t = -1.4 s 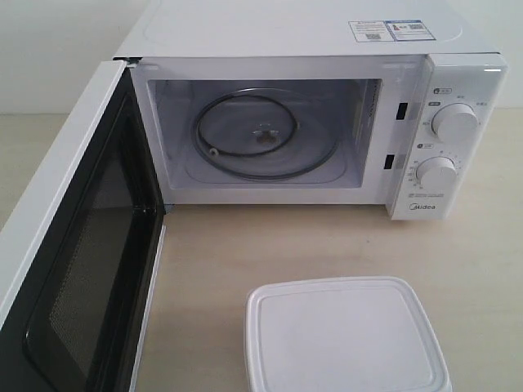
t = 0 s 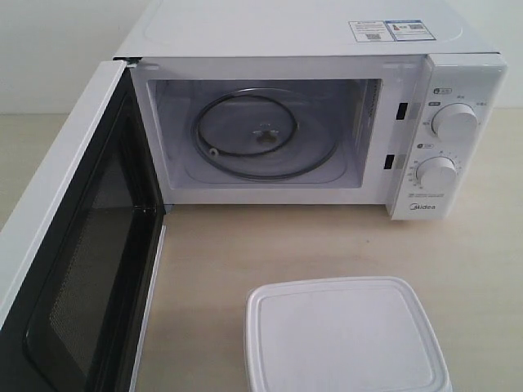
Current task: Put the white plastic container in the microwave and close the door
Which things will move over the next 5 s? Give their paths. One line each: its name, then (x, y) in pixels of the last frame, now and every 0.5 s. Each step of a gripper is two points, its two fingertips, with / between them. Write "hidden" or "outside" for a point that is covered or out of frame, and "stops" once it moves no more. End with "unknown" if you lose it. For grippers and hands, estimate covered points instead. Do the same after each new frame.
white plastic container: (346, 346) (346, 346) (346, 346) (346, 346) (346, 346) (344, 338) (337, 316) (330, 295) (325, 282) stops
robot's right gripper: outside outside outside (364, 221)/(364, 220) (296, 312)/(296, 312) outside outside (373, 294)/(373, 293) (393, 271)/(393, 271) (479, 213)/(480, 213) (497, 225)/(498, 225)

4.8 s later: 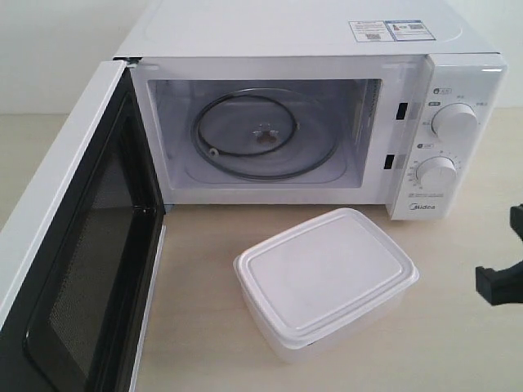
white plastic container: (325, 282) (325, 282) (325, 282) (325, 282) (325, 282) (325, 282) (325, 282) (325, 282) (289, 263) (260, 255) (254, 257)
robot's right gripper: (515, 214)/(516, 214) (478, 231)/(479, 231) (452, 173)/(453, 173) (460, 154)/(460, 154) (448, 200)/(448, 200) (414, 242)/(414, 242) (438, 242)/(438, 242) (437, 251)/(437, 251) (352, 264)/(352, 264) (333, 242)/(334, 242) (356, 247)/(356, 247)

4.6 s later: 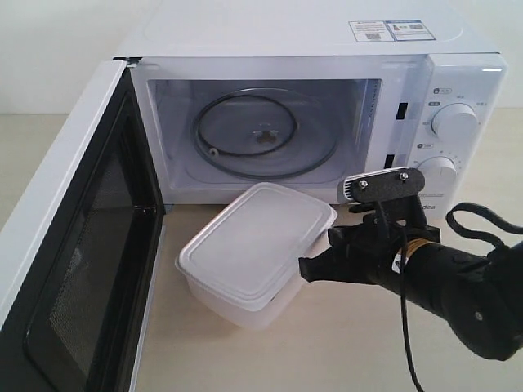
white plastic container: (256, 255) (254, 257) (254, 257) (254, 257) (254, 257) (254, 257) (252, 257) (243, 256) (231, 252) (246, 204) (274, 170)
robot's right gripper: (332, 236)/(332, 236) (371, 261)/(371, 261) (361, 282)/(361, 282) (317, 281)/(318, 283) (303, 236)/(321, 259) (300, 237)/(319, 261) (288, 237)/(306, 262) (290, 256)/(295, 262) (284, 242)/(289, 247) (302, 202)/(306, 208) (325, 181)/(328, 189)

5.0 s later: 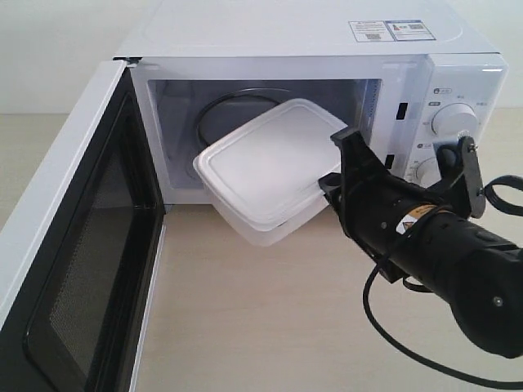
white plastic container: (274, 170) (270, 168) (266, 138) (260, 127) stops
robot's right gripper: (325, 181)/(328, 189) (311, 198)/(312, 205) (299, 150)/(301, 157) (290, 138)/(291, 145) (287, 128)/(289, 135) (275, 130)/(278, 136) (275, 109)/(287, 142) (282, 123)/(289, 142) (245, 167)/(249, 169) (217, 172)/(217, 172) (225, 161)/(225, 161)

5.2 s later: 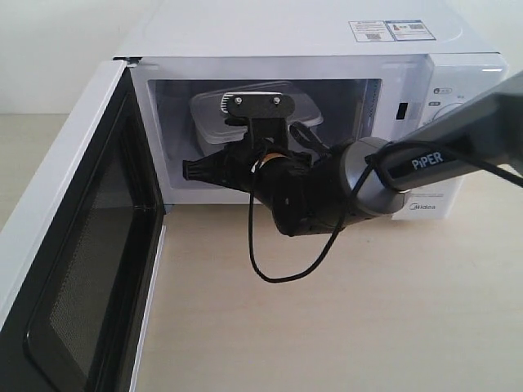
microwave door: (83, 249) (83, 249) (83, 249) (83, 249) (83, 249) (83, 249) (83, 249) (83, 249) (83, 249) (85, 250) (100, 252)
robot's left gripper: outside outside outside outside outside outside outside outside outside (19, 205)/(22, 205) (65, 195)/(68, 195)
robot's right gripper: (228, 153)/(228, 153) (209, 161)/(209, 161) (215, 214)/(215, 214) (274, 196)/(274, 196) (315, 205)/(315, 205) (317, 179)/(317, 178) (302, 160)/(302, 160) (315, 147)/(315, 147) (360, 147)/(360, 147) (401, 134)/(401, 134) (395, 145)/(395, 145)

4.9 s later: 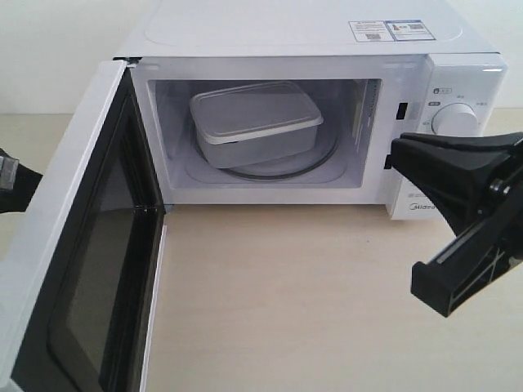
microwave door: (92, 252) (133, 254) (163, 252) (226, 229) (267, 196) (280, 163) (279, 156) (278, 157) (273, 152) (268, 147) (266, 145)
robot's left gripper: (62, 196)/(64, 196) (82, 169)/(84, 168) (113, 174)/(116, 174) (185, 200)/(188, 200) (216, 150)/(219, 150) (204, 122)/(207, 122) (196, 98)/(199, 98) (210, 109)/(213, 109) (115, 88)/(118, 89) (21, 183)/(25, 184) (5, 180)/(8, 181)
robot's right gripper: (395, 145)/(395, 145) (393, 147)/(394, 147) (379, 121)/(380, 121) (377, 117)/(377, 116) (366, 81)/(367, 80) (370, 121)/(370, 121) (366, 127)/(367, 127) (367, 128)/(368, 128) (385, 116)/(385, 116) (378, 88)/(378, 88) (366, 108)/(366, 108)

